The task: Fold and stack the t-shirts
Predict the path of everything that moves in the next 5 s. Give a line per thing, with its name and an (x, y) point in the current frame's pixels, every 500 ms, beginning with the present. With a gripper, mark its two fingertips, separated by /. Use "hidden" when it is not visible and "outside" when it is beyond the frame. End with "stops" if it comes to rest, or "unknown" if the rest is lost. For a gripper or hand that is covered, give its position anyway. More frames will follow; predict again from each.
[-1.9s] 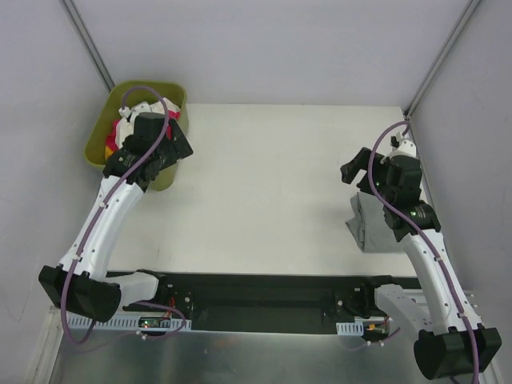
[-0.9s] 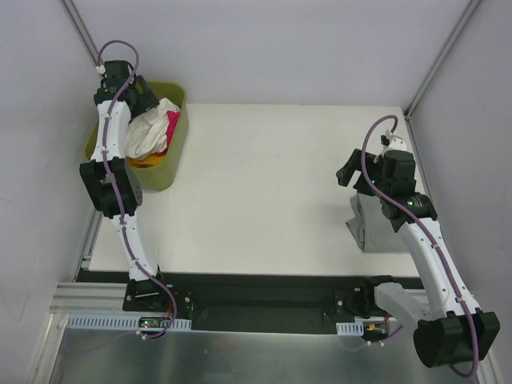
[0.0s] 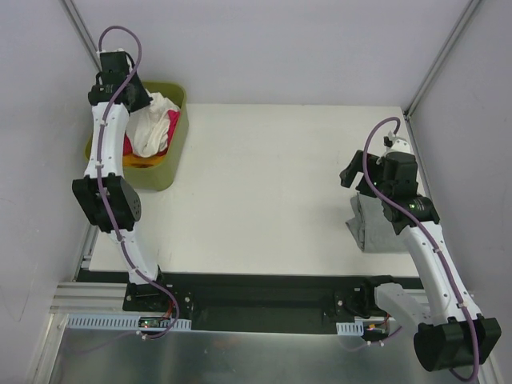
cream t-shirt: (148, 123) (150, 98) (195, 105) (249, 128) (276, 163) (291, 189) (286, 196) (286, 196) (286, 196) (291, 194) (285, 162)
robot's left gripper: (147, 102)/(148, 102) (137, 44)/(138, 44) (217, 46)/(218, 46) (303, 67)/(304, 67) (297, 62)/(298, 62) (243, 146)/(243, 147) (226, 175)/(227, 175) (227, 176)/(228, 176) (226, 176)/(227, 176) (220, 148)/(221, 148) (171, 106)/(172, 105)
robot's right gripper: (342, 173)/(368, 181) (343, 173)/(369, 180) (346, 176)/(372, 183) (352, 183)/(380, 190) (353, 185)/(381, 193) (335, 201)/(361, 210) (316, 205)/(336, 210) (319, 207)/(330, 211) (323, 208)/(323, 208) (333, 170)/(333, 170) (382, 127)/(382, 127)

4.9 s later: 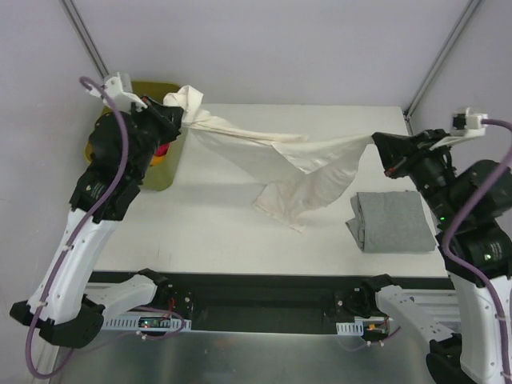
cream t-shirt: (289, 163) (270, 158) (270, 107) (314, 99) (320, 158) (322, 171) (322, 171) (321, 171) (338, 163) (293, 181) (291, 173)
robot's left gripper: (178, 108)/(179, 107) (154, 78)/(155, 78) (192, 14)/(193, 14) (177, 106)/(203, 94) (203, 185)/(226, 173) (211, 230)/(234, 220) (221, 231)/(226, 229) (223, 220)/(223, 219) (201, 129)/(202, 129) (123, 93)/(124, 93) (118, 70)/(119, 70)
robot's right gripper: (375, 132)/(375, 132) (392, 86)/(392, 86) (384, 18)/(384, 18) (408, 103)/(408, 103) (390, 205)/(390, 205) (390, 202)/(390, 202) (387, 201)/(387, 201) (384, 195)/(384, 195) (424, 145)/(424, 145) outside outside

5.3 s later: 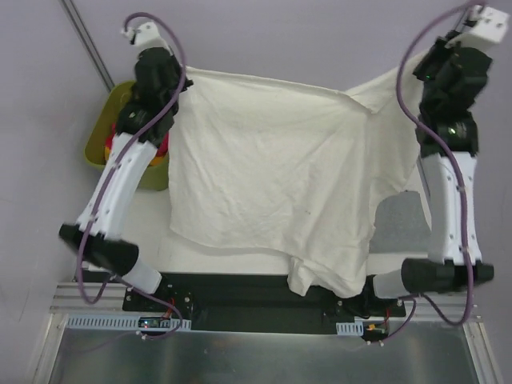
cream t-shirt: (293, 167) (284, 193) (284, 195) (281, 201) (277, 206) stops
robot's left gripper: (176, 68)/(177, 68) (213, 116)/(213, 116) (210, 123)/(210, 123) (200, 126)/(200, 126) (193, 136)/(194, 136) (187, 146)/(196, 144) (195, 149)/(221, 144) (201, 162)/(229, 158) (185, 189)/(212, 182) (181, 197)/(207, 188) (182, 198)/(208, 188)
robot's right gripper: (436, 46)/(436, 46) (370, 114)/(370, 114) (375, 120)/(375, 120) (374, 160)/(374, 160) (367, 189)/(367, 189) (359, 216)/(359, 216) (359, 201)/(359, 201) (353, 178)/(378, 187) (311, 203)/(334, 201) (314, 209)/(322, 208) (316, 208)/(318, 208)

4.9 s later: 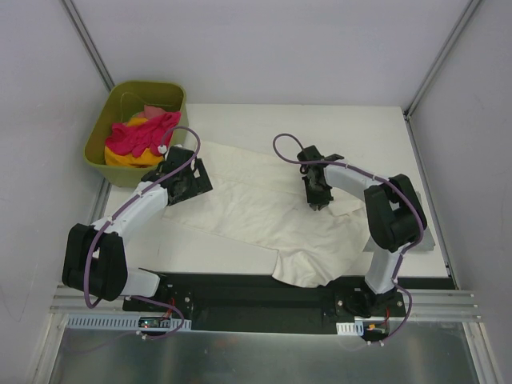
cream t-shirt: (275, 208) (275, 208) (275, 208) (275, 208) (275, 208) (275, 208) (276, 208) (279, 206) (285, 200) stops
folded gray t-shirt: (390, 222) (390, 222) (390, 222) (390, 222) (390, 222) (390, 222) (391, 221) (391, 220) (397, 212) stops
robot's left gripper: (182, 197)/(208, 188) (182, 198)/(208, 188) (182, 199)/(207, 189) (182, 199)/(208, 189) (194, 178)/(220, 170) (206, 166)/(231, 160) (203, 166)/(226, 160) (203, 168)/(227, 161) (206, 161)/(229, 153) (201, 165)/(224, 156) (206, 158)/(232, 150)
robot's right gripper: (316, 208)/(318, 208) (317, 210)/(317, 210) (304, 213)/(304, 213) (292, 210)/(306, 214) (344, 186)/(370, 196) (363, 175)/(380, 182) (360, 174)/(370, 178) (372, 163)/(372, 163) (375, 141)/(375, 142) (371, 146)/(394, 154) (351, 167)/(378, 174)

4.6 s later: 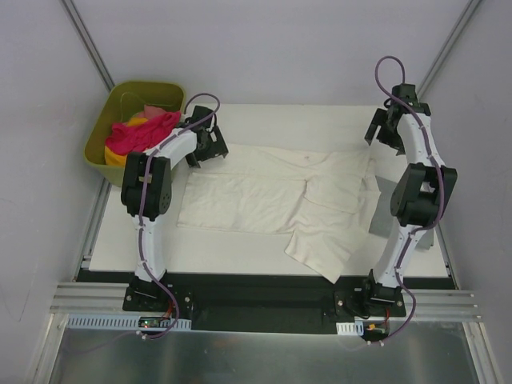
robot's left gripper: (200, 165)/(223, 156) (205, 170)/(231, 163) (181, 222)/(206, 209) (182, 216)/(207, 203) (181, 214)/(206, 201) stops
robot's right gripper: (371, 144)/(397, 153) (340, 179)/(367, 185) (338, 197)/(359, 204) (351, 203)/(360, 207) (352, 206)/(357, 208) (353, 209)/(354, 209) (355, 205)/(355, 205) (347, 211)/(347, 211) (347, 207)/(347, 207) (350, 215)/(350, 215) (340, 215)/(360, 219)

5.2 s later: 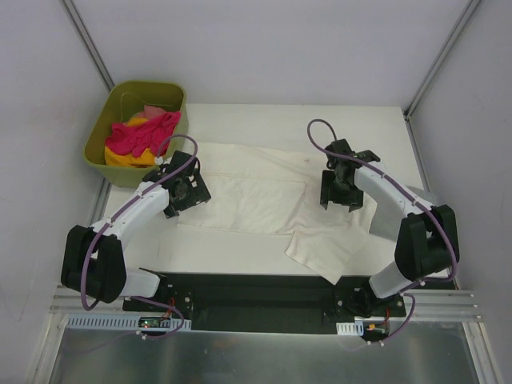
robot's left gripper: (178, 212)/(204, 201) (175, 212)/(201, 200) (174, 214)/(200, 202) (173, 214)/(200, 202) (172, 217)/(198, 205) (163, 238)/(187, 223) (166, 234)/(179, 220) (178, 225)/(178, 225) stops
robot's right gripper: (327, 208)/(349, 210) (303, 195)/(311, 194) (306, 197)/(308, 197) (304, 198)/(304, 198) (289, 201)/(313, 202) (300, 220)/(327, 217) (296, 231)/(321, 223) (295, 243)/(320, 232) (314, 283)/(328, 278) (321, 280)/(332, 277) (324, 272)/(324, 272)

